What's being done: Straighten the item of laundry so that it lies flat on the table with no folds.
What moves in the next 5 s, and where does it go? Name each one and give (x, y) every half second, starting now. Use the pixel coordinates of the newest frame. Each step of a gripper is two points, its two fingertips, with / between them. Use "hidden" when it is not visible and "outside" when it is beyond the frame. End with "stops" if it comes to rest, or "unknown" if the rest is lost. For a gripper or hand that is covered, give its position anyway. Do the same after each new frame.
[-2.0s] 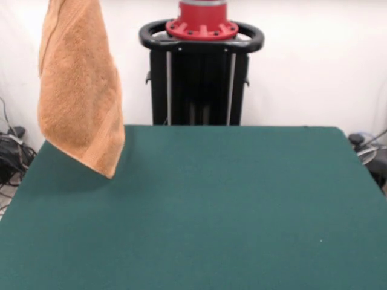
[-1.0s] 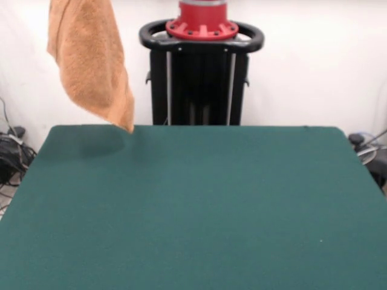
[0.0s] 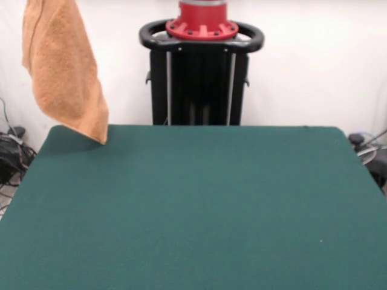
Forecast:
orange towel: (62, 63) (52, 69) (47, 75) (53, 80) (71, 92) (89, 107) (103, 113) (122, 113) (135, 116) (152, 120) (166, 138)
robot gripper: outside outside outside outside (84, 14)/(92, 17) (116, 43)/(124, 48) (158, 64)/(164, 69) (187, 79)/(193, 84) (203, 89)/(208, 94) (222, 95)/(227, 100) (247, 106)/(253, 111)

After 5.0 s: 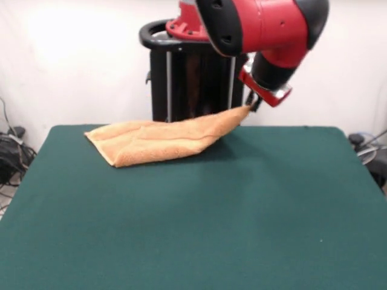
orange towel: (166, 138) (184, 144) (199, 147) (202, 148) (211, 151) (216, 155) (220, 158) (225, 162) (226, 164) (229, 167) (230, 167)
robot gripper: (247, 106)/(253, 111) (270, 128)/(277, 135) (286, 134)/(293, 141) (289, 135)/(296, 142) (298, 146)/(305, 153) (305, 157)/(311, 165) (311, 170)/(318, 178) (315, 185)/(322, 194) (316, 191)/(322, 200) (315, 198)/(321, 208) (317, 202)/(329, 215)

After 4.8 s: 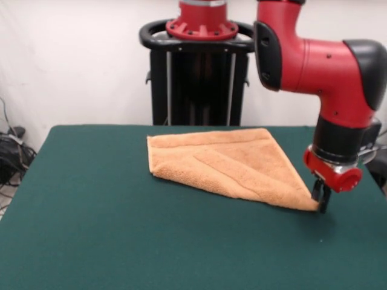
robot gripper: (314, 202)/(322, 212) (320, 201)/(340, 221) (334, 198)/(355, 214) (339, 174)/(361, 191) (309, 154)/(327, 174) (256, 142)/(269, 162) (206, 132)/(217, 151) (201, 124)/(216, 140) (207, 125)/(223, 139) (205, 131)/(223, 142) (201, 131)/(222, 142)

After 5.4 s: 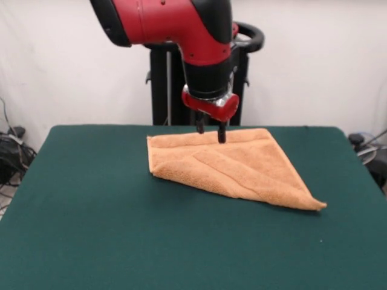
robot gripper: (200, 133)/(222, 143) (204, 139)/(225, 147) (209, 143)/(231, 150) (212, 145)/(235, 152) (211, 148)/(234, 154) (209, 149)/(232, 155) (207, 149)/(230, 155) (205, 152)/(227, 158) (202, 154)/(224, 160) (198, 156)/(220, 162) (197, 156)/(220, 162)

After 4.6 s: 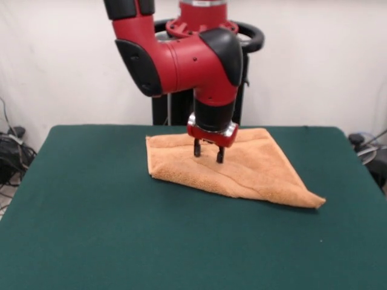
orange towel: (230, 167) (230, 167) (229, 166) (229, 166) (226, 164) (222, 161) (220, 161) (221, 163) (221, 163) (219, 162) (214, 165)
robot gripper: (197, 156)/(220, 162) (197, 156)/(220, 163) (204, 157)/(213, 161) (204, 157)/(213, 161) (197, 155)/(206, 159) (184, 152)/(193, 156) (178, 151)/(188, 155) (183, 155)/(193, 160) (184, 158)/(194, 163) (179, 162)/(190, 166) (172, 170)/(183, 174)

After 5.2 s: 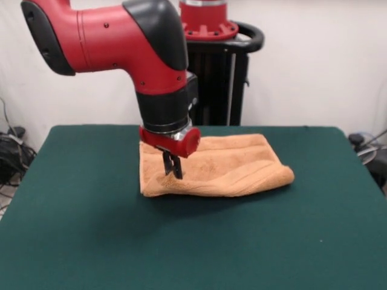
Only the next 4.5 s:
orange towel: (212, 167) (211, 170) (211, 172) (211, 164) (210, 161) (211, 163) (212, 168) (210, 170) (207, 171) (206, 173)
robot gripper: (168, 174)/(180, 178) (172, 182)/(183, 187) (175, 184)/(185, 187) (166, 144)/(176, 147) (162, 132)/(172, 135) (165, 142)/(175, 146) (167, 158)/(176, 162) (159, 172)/(169, 176) (152, 185)/(161, 188) (155, 194)/(165, 198)

